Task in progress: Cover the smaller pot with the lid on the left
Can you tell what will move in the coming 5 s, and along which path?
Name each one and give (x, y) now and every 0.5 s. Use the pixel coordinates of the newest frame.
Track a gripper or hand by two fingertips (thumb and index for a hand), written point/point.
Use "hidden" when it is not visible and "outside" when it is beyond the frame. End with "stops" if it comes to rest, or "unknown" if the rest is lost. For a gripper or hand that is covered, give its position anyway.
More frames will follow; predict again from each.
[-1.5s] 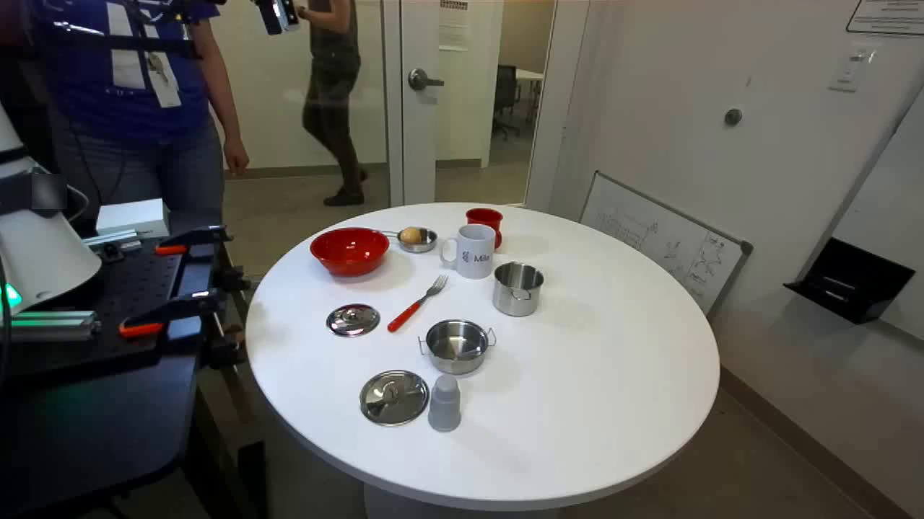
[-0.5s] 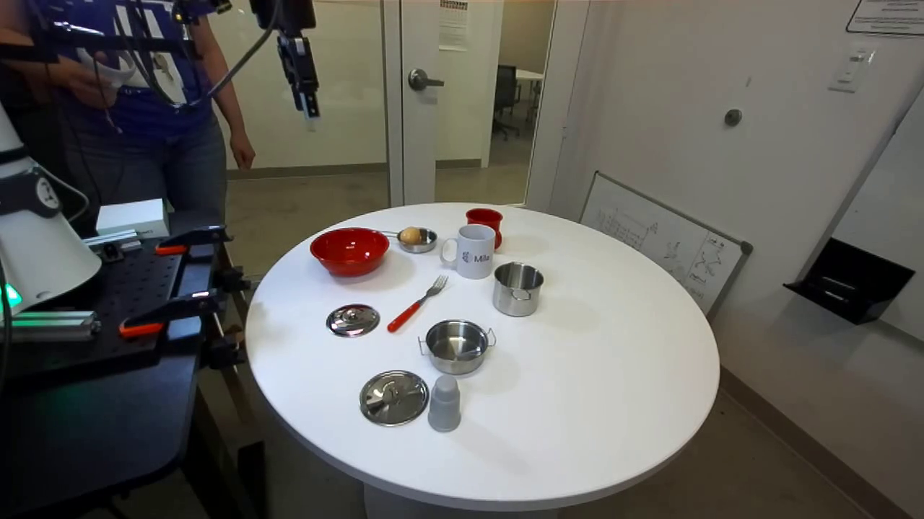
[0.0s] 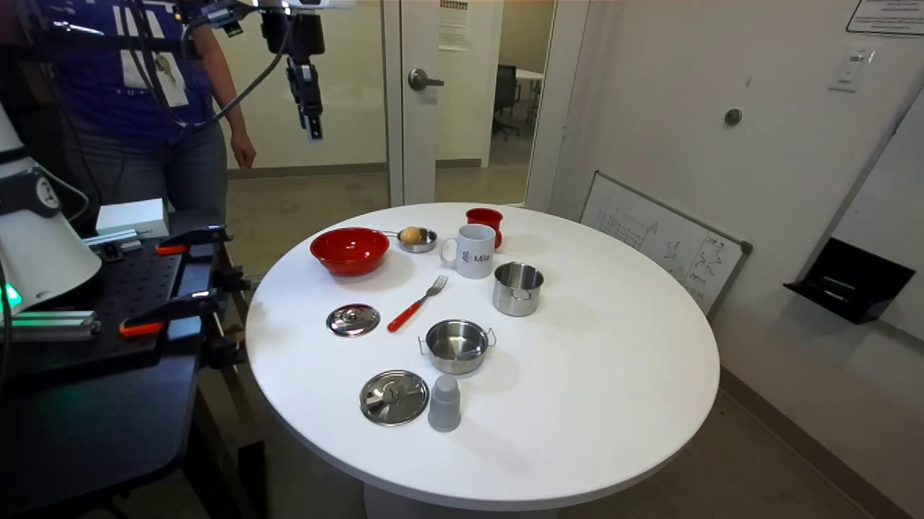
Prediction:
small steel lid: (352, 320) (352, 320) (352, 320) (352, 320) (352, 320) (352, 320) (352, 320) (352, 320) (352, 320) (355, 318) (359, 302)
human hand on the left: outside outside (111, 75)/(129, 91) (106, 89)/(124, 104) (98, 105)/(114, 124) (100, 102)/(117, 120) (102, 94)/(120, 110) (104, 85)/(122, 100) (98, 77)/(117, 93) (91, 76)/(108, 93) outside
gripper: (320, 141)/(312, 130) (325, 176)/(324, 160) (337, 248)/(343, 223) (340, 282)/(347, 254) (341, 302)/(349, 273) (334, 331)/(348, 300) (343, 333)/(357, 301) (347, 330)/(359, 300) (351, 323)/(359, 301) (356, 314)/(358, 308) (357, 312)/(359, 306)

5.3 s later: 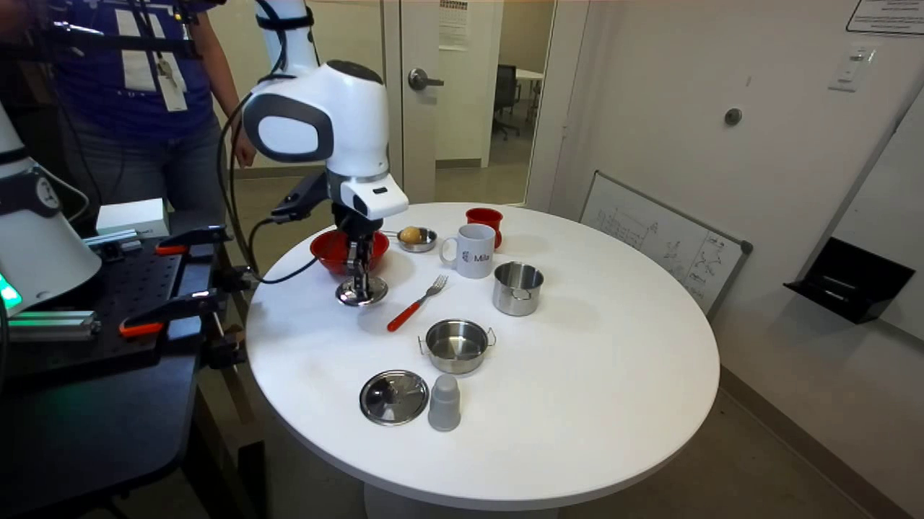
small steel lid: (361, 291) (368, 254) (386, 244) (390, 253) (407, 272) (440, 300) (458, 317) (463, 324) (463, 331) (456, 336) (454, 336)
gripper: (362, 288)/(364, 282) (366, 245)/(368, 240) (391, 239)/(392, 234) (391, 239)/(392, 234) (402, 267)/(405, 261) (439, 298)/(443, 291) (460, 322)/(464, 316) (465, 330)/(471, 323) (462, 327)/(467, 321) (453, 331)/(459, 325) (442, 336)/(464, 317)

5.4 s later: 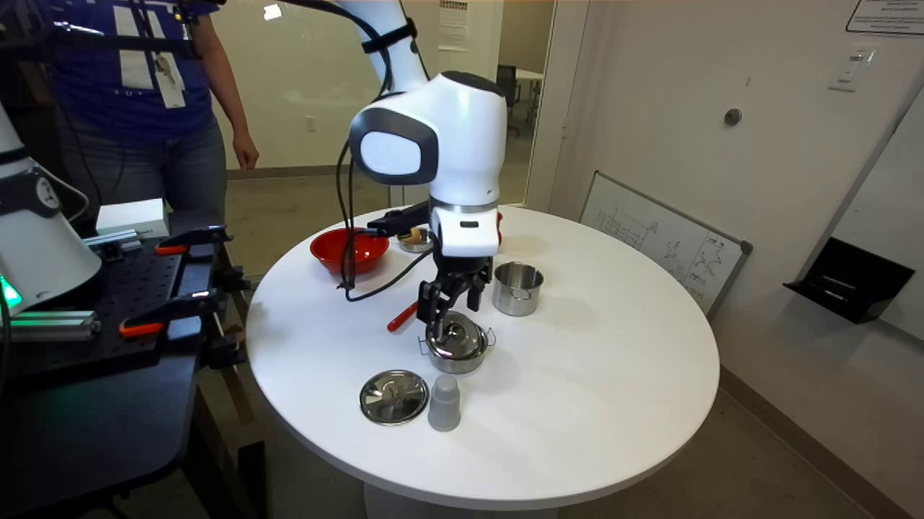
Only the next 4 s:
gripper: (438, 338)/(472, 311) (441, 322)/(474, 296) (444, 315)/(465, 298) (451, 314)/(454, 311) (446, 319)/(450, 317) (447, 319)/(449, 317) (445, 326)/(448, 324) (449, 325)/(452, 322) (471, 302)/(481, 291)

